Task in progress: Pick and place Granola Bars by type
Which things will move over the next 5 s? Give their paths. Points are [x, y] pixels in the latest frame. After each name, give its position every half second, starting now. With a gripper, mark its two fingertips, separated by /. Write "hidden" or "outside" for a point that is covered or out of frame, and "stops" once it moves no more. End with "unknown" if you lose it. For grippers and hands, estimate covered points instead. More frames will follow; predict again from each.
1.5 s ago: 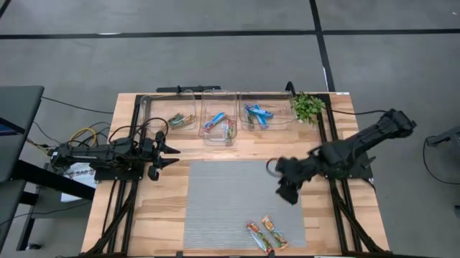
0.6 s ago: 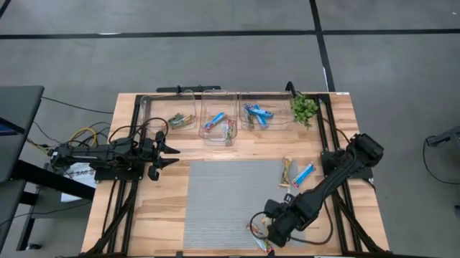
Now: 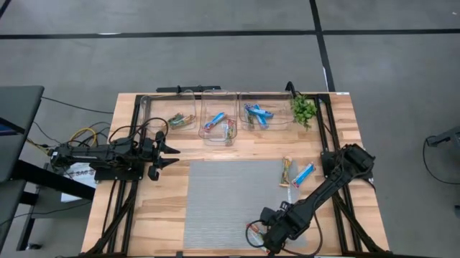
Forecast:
green and yellow granola bar: hidden hidden [264, 232] [236, 199] [225, 161] [227, 128] [223, 112] [213, 112] [210, 116] [208, 121] [207, 122]
robot's left gripper: [181, 153]/[180, 159] [181, 153]/[180, 159] [181, 153]/[180, 159] [181, 153]/[180, 159] [181, 153]/[180, 159] [181, 153]/[180, 159] [181, 153]/[180, 159] [181, 153]/[180, 159] [178, 143]/[177, 147] [176, 134]/[174, 136] [196, 126]/[198, 130]
robot's right gripper: [272, 234]/[276, 226] [271, 233]/[274, 226] [266, 231]/[267, 230] [233, 208]/[234, 207] [218, 157]/[219, 155] [230, 121]/[231, 119] [216, 112]/[216, 111] [208, 111]/[209, 110] [206, 116]/[206, 114] stops

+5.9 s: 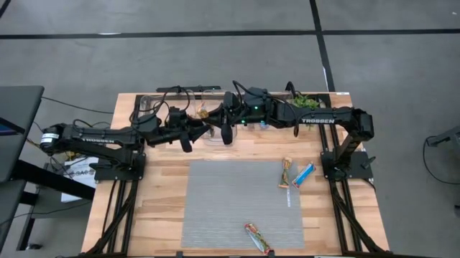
green and yellow granola bar: [207, 123] [207, 123] [204, 118] [195, 117] [183, 117] [180, 116] [185, 115] stops
robot's left gripper: [209, 120]/[211, 125] [210, 122]/[210, 123] [208, 118]/[208, 119] [182, 99]/[183, 99] [169, 102]/[171, 102] [169, 104]/[176, 105] [179, 112]/[184, 116] [177, 128]/[179, 134] [179, 134]/[180, 141] stops
robot's right gripper: [202, 119]/[202, 117] [202, 119]/[202, 117] [203, 118]/[205, 110] [209, 116]/[213, 106] [209, 117]/[213, 107] [210, 122]/[213, 112] [214, 126]/[217, 117] [225, 127]/[229, 119] [244, 145]/[248, 136] [263, 154]/[269, 145] [274, 154]/[280, 145]

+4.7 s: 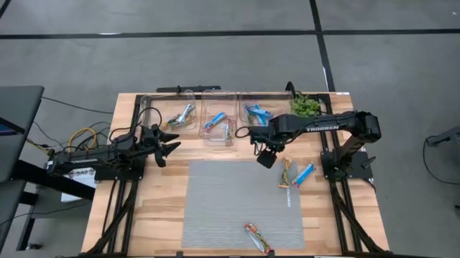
green and yellow granola bar: [285, 173] [285, 173] [285, 173] [285, 173] [283, 172] [256, 164] [230, 140] [211, 121] [195, 102] [185, 95] [184, 95]
robot's right gripper: [269, 156]/[275, 147] [278, 156]/[286, 148] [279, 169]/[290, 167] [281, 174]/[292, 172] [280, 174]/[282, 174] [252, 168]/[253, 167] [222, 138]/[222, 137] [209, 122]/[209, 122] [190, 97]/[190, 96] [182, 95]/[182, 95] [183, 98]/[183, 97]

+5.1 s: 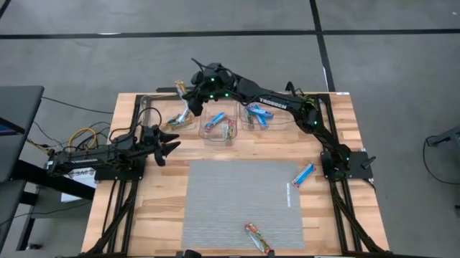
green and yellow granola bar: [184, 95] [182, 101] [180, 117] [183, 115] [183, 114] [183, 114] [183, 113] [180, 111] [170, 103] [172, 104] [173, 105]
robot's left gripper: [180, 136]/[181, 142] [175, 127]/[175, 128] [172, 113]/[173, 115] [177, 110]/[179, 112] [177, 110]/[179, 112] [176, 109]/[179, 111] [180, 109]/[182, 112] [179, 108]/[180, 108] [166, 97]/[166, 97] [165, 101]/[168, 102] [163, 101]/[170, 102]
robot's right gripper: [183, 97]/[183, 97] [181, 104]/[181, 104] [179, 119]/[179, 119] [180, 116]/[181, 116] [183, 109]/[183, 109] [181, 115]/[181, 115] [180, 118]/[180, 118] [179, 118]/[180, 117] [183, 110]/[187, 103] [188, 111]/[193, 103] [196, 118]/[201, 109]

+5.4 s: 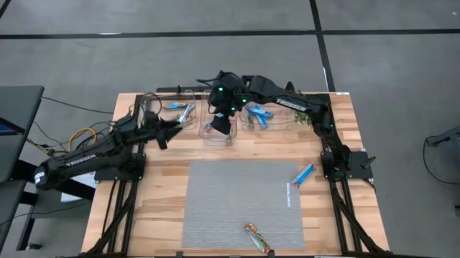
green and red granola bar: [258, 239] [258, 239] [258, 239] [258, 239] [258, 239] [258, 239] [258, 239] [257, 239] [257, 240] [255, 241] [237, 224]
robot's left gripper: [180, 120]/[182, 125] [181, 134]/[183, 140] [184, 147]/[183, 155] [181, 154]/[179, 163] stops
robot's right gripper: [212, 125]/[214, 115] [231, 129]/[234, 118] [244, 136]/[250, 125] [250, 134]/[258, 124] [247, 152]/[255, 142] [243, 169]/[249, 158] [248, 198]/[254, 186] [259, 237]/[266, 227] [258, 246]/[264, 235] [257, 241]/[260, 236] [244, 231]/[245, 230]

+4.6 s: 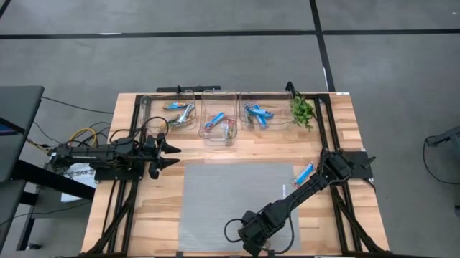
green and red granola bar: [254, 242] [233, 220] [207, 145] [221, 109] [219, 123] stops
robot's right gripper: [258, 240]/[260, 237] [235, 224]/[236, 223] [206, 153]/[207, 152] [220, 113]/[221, 113] [220, 116]/[224, 114] [221, 143]/[225, 139] [273, 174]/[277, 167] [291, 175]/[299, 173] [298, 181]/[306, 185] [295, 176]/[302, 180] [297, 176]/[298, 177]

